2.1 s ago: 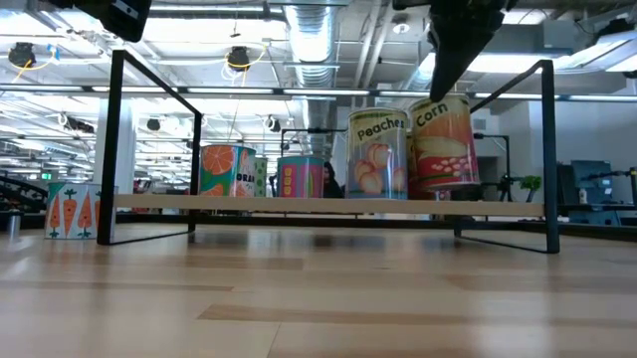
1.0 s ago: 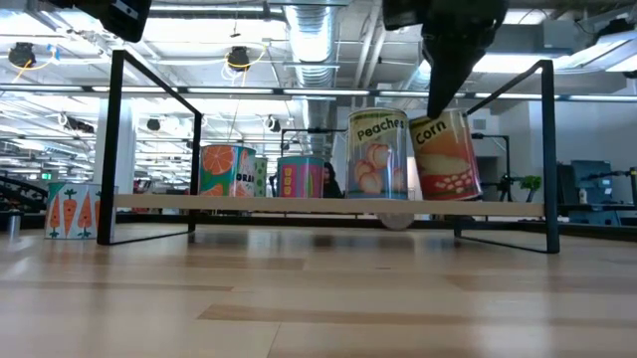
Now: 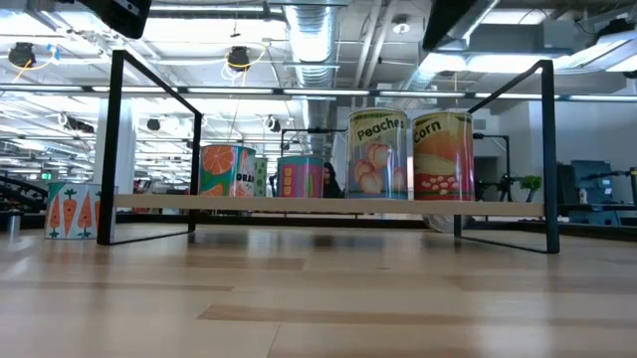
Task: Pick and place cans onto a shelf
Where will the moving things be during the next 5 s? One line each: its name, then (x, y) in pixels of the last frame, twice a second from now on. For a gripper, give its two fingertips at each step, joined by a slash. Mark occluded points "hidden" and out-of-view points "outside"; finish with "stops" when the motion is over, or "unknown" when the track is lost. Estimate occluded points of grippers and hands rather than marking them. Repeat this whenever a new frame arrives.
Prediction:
red and yellow corn can: (443, 212) (453, 212) (449, 212) (434, 212) (427, 211) (428, 211) (434, 212) (435, 212) stops
robot's left gripper: outside (164, 12)/(164, 12) (172, 31)/(172, 31) (171, 37)/(171, 37) (169, 40)/(169, 40) (167, 38)/(167, 38) (166, 37)/(166, 37) (165, 39)/(165, 39) (167, 44)/(167, 44) stops
robot's right gripper: (428, 56)/(427, 57) (451, 80)/(451, 81) (455, 150)/(479, 154) (420, 192)/(449, 198) (411, 205)/(440, 211) (414, 201)/(444, 208) (419, 195)/(442, 200) (425, 175)/(440, 178) (429, 181)/(430, 181) (414, 189)/(423, 196) (421, 198)/(426, 204)

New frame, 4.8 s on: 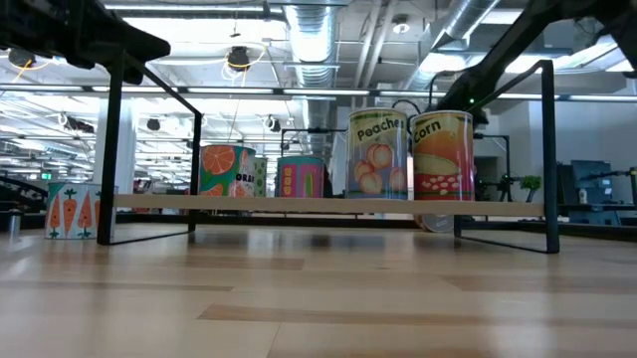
red and yellow corn can: (436, 212) (444, 212) (451, 212) (458, 212) (454, 212) (452, 212) (454, 212) (450, 212) (447, 213) (445, 207) (442, 199)
robot's right gripper: (414, 193)/(420, 200) (431, 196)/(434, 200) (448, 196)/(450, 199) (455, 193)/(461, 200) (454, 194)/(456, 197) (456, 191)/(456, 192) (461, 182)/(466, 192) (455, 197)/(458, 204) (453, 195)/(454, 199) (456, 195)/(456, 195) (447, 175)/(447, 176)

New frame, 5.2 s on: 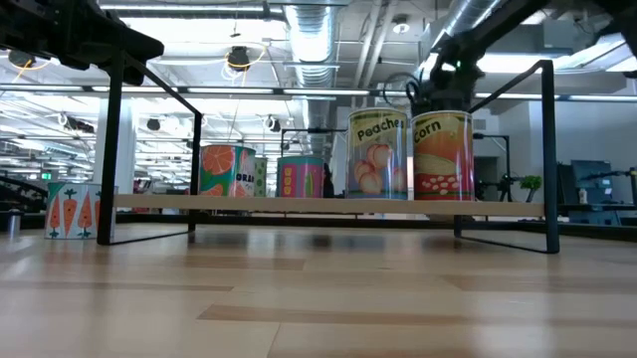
red and yellow corn can: (441, 196) (431, 195) (422, 195) (417, 194) (413, 192) (412, 196) (413, 200) (414, 201) (415, 201) (415, 201) (413, 186)
robot's right gripper: (443, 161)/(443, 161) (427, 149)/(427, 149) (418, 166)/(418, 166) (412, 164)/(412, 164) (409, 163)/(409, 163) (407, 176)/(407, 176) (410, 176)/(410, 176) (401, 162)/(403, 163) (407, 173)/(410, 173) (409, 184)/(411, 184) (412, 166)/(412, 166)

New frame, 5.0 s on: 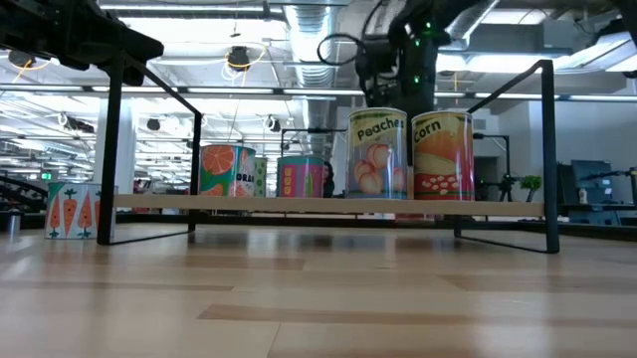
red and yellow corn can: (413, 186) (410, 155) (415, 155) (422, 165) stops
white carrot can: (81, 211) (81, 211) (81, 211) (81, 211) (81, 211) (81, 211) (81, 211) (81, 211) (84, 211) (34, 191) (108, 149)
robot's left gripper: (158, 49)/(158, 49) (159, 49)/(159, 49) (159, 49)/(159, 49) (159, 48)/(159, 48) (159, 48)/(159, 48) (130, 29)/(130, 29) (21, 30)/(21, 30) (31, 159)/(30, 159) (85, 181)/(72, 191) (41, 194)/(39, 195) outside
robot's right gripper: (412, 166)/(412, 166) (414, 121)/(414, 121) (424, 118)/(424, 118) (426, 124)/(427, 125) (422, 124)/(423, 127) (401, 58)/(400, 59) (387, 4)/(387, 5) outside outside stops

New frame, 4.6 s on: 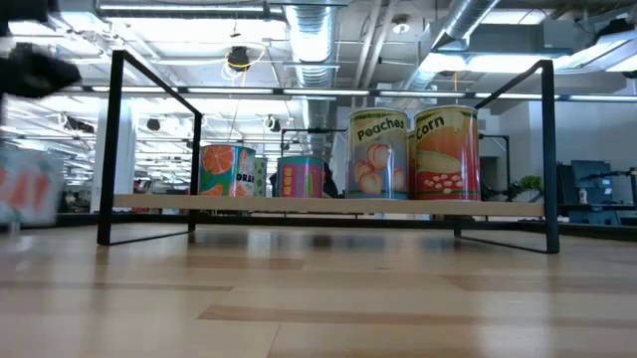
white carrot can: (23, 186) (129, 140) (230, 126) (259, 170) (259, 199) (257, 219) (257, 219) (260, 215) (274, 194) (288, 174) (297, 164)
robot's left gripper: outside outside (225, 78)/(225, 78) (254, 129)/(254, 129) (264, 153)/(258, 152) outside outside outside outside outside outside
robot's right gripper: outside outside outside outside outside outside (282, 10)/(276, 22) (258, 154)/(253, 154) (286, 190)/(283, 190) (280, 73)/(280, 73) (285, 135)/(285, 136)

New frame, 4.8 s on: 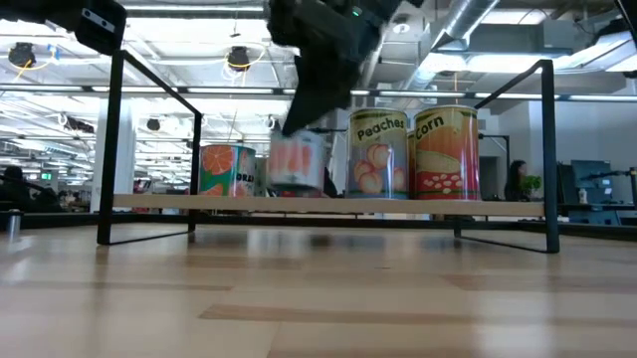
robot's left gripper: outside outside outside outside (141, 6)/(141, 6) (173, 44)/(173, 44) (166, 64)/(166, 64) (166, 85)/(166, 85) (168, 90)/(168, 90) stops
robot's right gripper: (283, 130)/(283, 131) (285, 140)/(286, 141) (286, 148)/(289, 150) (283, 90)/(283, 91) (327, 26)/(327, 27) (437, 6)/(436, 6) (476, 44)/(476, 44) (490, 70)/(490, 70) (490, 101)/(489, 102) (487, 108)/(487, 109) (487, 109)/(487, 109)

